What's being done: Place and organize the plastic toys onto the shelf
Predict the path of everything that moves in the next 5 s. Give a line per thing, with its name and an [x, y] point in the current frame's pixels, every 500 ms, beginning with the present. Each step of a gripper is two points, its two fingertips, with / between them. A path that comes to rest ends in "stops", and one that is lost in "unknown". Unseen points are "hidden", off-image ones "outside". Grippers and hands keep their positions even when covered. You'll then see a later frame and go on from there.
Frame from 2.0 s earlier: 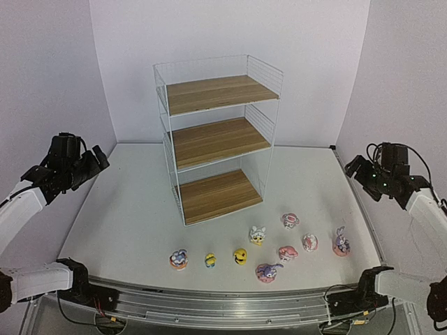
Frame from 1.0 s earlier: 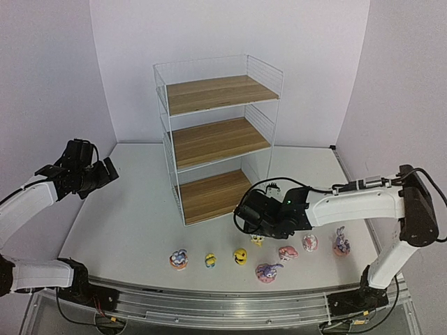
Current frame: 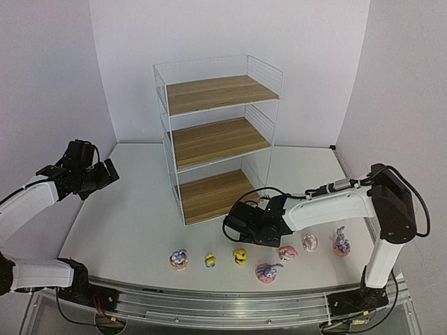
robot's right gripper: [248, 232]/[269, 236] [251, 233]/[266, 236] [248, 230]/[262, 230] [235, 204]/[249, 203] [236, 196]/[248, 194] [236, 194]/[248, 192] [237, 192]/[250, 190] [238, 192]/[250, 190] [237, 192]/[252, 189] [234, 196]/[258, 192] [229, 211]/[258, 207]

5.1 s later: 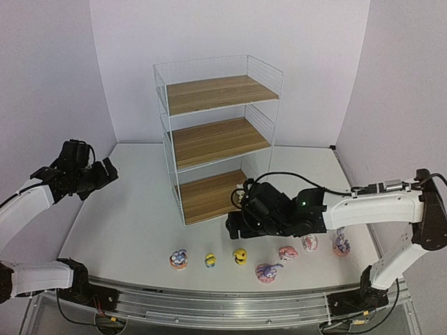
round yellow toy: [240, 256] hidden hidden hidden hidden hidden hidden hidden [221, 203] stops
robot's left gripper: [93, 186]/[115, 171] [98, 189]/[121, 174] [110, 193]/[130, 179] [113, 194]/[133, 180] [113, 194]/[133, 180] [114, 193]/[133, 180] [113, 192]/[132, 179] [108, 187]/[128, 174] stops
robot's right gripper: [228, 224]/[257, 221] [224, 250]/[252, 253] [228, 253]/[248, 259] [231, 251]/[249, 258] [232, 252]/[246, 257] [234, 251]/[245, 256] [229, 230]/[241, 230] [227, 204]/[237, 201] [217, 202]/[226, 199] [216, 199]/[224, 196] [218, 197]/[227, 195]

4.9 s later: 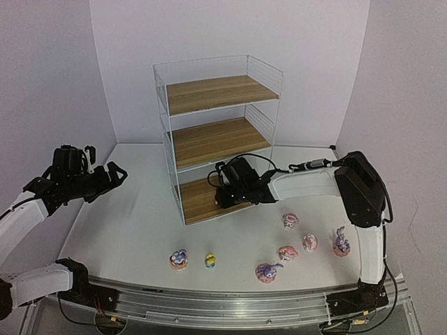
robot's right gripper: [218, 198]/[227, 195] [219, 198]/[228, 195] [219, 199]/[228, 196] [219, 199]/[227, 197] [219, 200]/[228, 198] [218, 205]/[233, 200] [216, 204]/[238, 195] [206, 260]/[225, 245] [205, 263]/[221, 254] [205, 262]/[215, 256] [205, 256]/[212, 252]

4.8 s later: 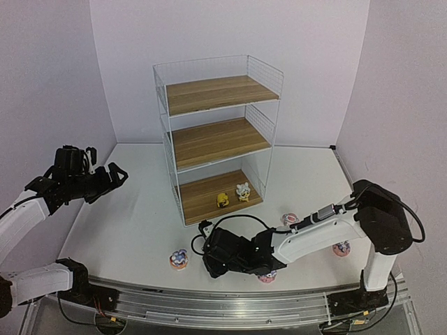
robot's right gripper: [205, 259]/[212, 256] [201, 215]/[208, 212] [196, 214]/[202, 211] [195, 212]/[201, 210] [195, 211]/[201, 208] [192, 212]/[204, 206] [194, 216]/[211, 208] [222, 208]/[247, 203] [276, 210]/[304, 213] [281, 221]/[302, 216] [283, 219]/[291, 216]

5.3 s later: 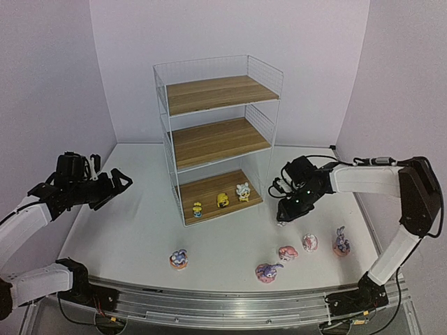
pink-hooded toy: [284, 218] [245, 227] [216, 232] [216, 231] [215, 232] [215, 230] [217, 217] [216, 196] [214, 189] [215, 187] [216, 185]
robot's left gripper: [112, 195]/[131, 181] [162, 226]/[164, 220] [207, 235]/[203, 236] [214, 232]/[209, 235] [213, 236]/[210, 238] [213, 238]/[211, 239] [212, 214]/[212, 217] [212, 197]/[213, 201] [210, 191]/[212, 195] [211, 189]/[212, 194] [211, 187]/[213, 191]
robot's right gripper: [279, 218]/[287, 215] [239, 239]/[239, 230] [218, 236]/[216, 226] [216, 235]/[213, 225] [215, 236]/[213, 226] [215, 238]/[213, 224] [213, 198]/[224, 183] [214, 189]/[226, 182] [208, 190]/[217, 185] [209, 187]/[216, 184] [209, 182]/[213, 182]

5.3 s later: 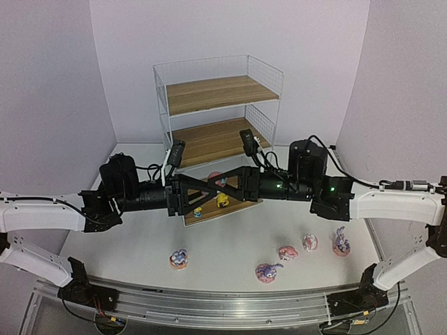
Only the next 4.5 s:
pink-hooded toy: [217, 184] [239, 164] [247, 142] [247, 137] stops
robot's left gripper: [211, 186]/[215, 192] [172, 178]/[188, 181] [134, 195]/[159, 189] [132, 195]/[158, 188] [132, 195]/[158, 188] [133, 194]/[159, 187] [133, 193]/[159, 186] stops
robot's right gripper: [211, 181]/[216, 181] [234, 155]/[248, 153] [241, 137]/[256, 136] [241, 133]/[257, 133] [240, 134]/[255, 133] [240, 132]/[255, 130] [240, 132]/[255, 130] [240, 132]/[257, 131] [239, 133]/[259, 132] [235, 136]/[263, 134]

